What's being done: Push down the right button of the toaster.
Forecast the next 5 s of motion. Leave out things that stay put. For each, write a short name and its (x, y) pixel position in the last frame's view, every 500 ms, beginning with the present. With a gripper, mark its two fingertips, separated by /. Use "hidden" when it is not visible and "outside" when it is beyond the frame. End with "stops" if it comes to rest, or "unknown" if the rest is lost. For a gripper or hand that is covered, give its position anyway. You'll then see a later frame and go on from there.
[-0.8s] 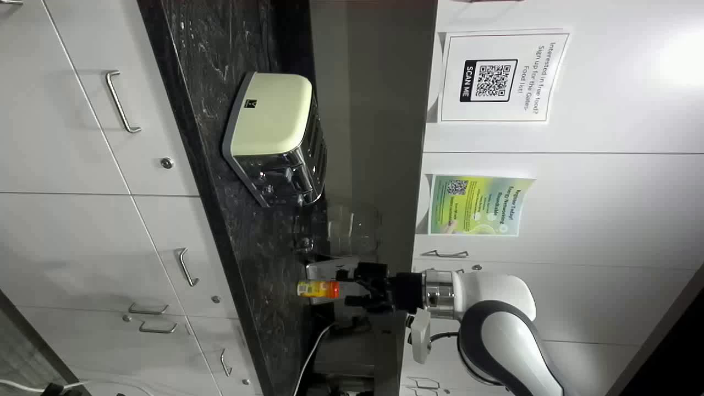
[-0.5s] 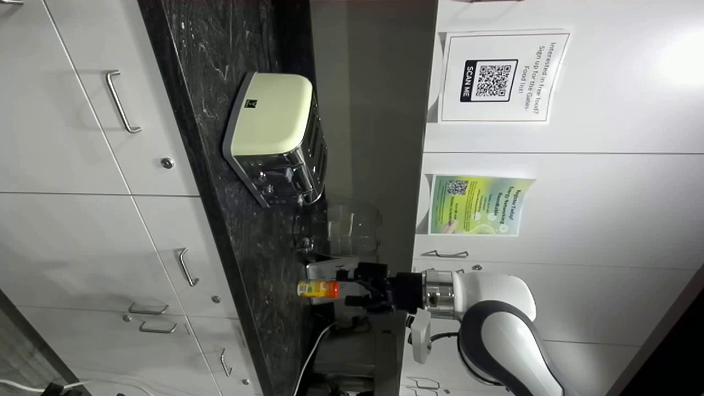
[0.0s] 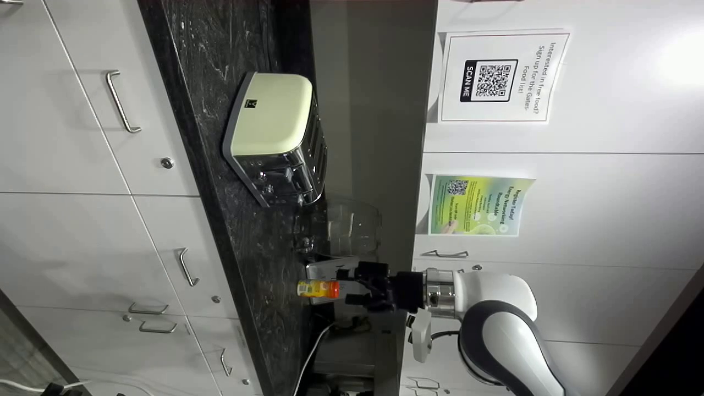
toaster lever: (301, 198) (301, 198) (301, 198) (301, 198) (301, 198) (301, 198) (301, 198) (300, 199) (293, 199) (284, 199) (279, 199)
gripper: (347, 296)/(339, 275) (358, 267)/(350, 251) (344, 241)/(335, 226) (330, 233)/(320, 218) (329, 226)/(320, 213) (318, 217)/(315, 212) (310, 208)/(310, 207) (303, 204)/(303, 204) (297, 202)/(297, 202) (287, 202)/(286, 202) (282, 202)/(282, 202)

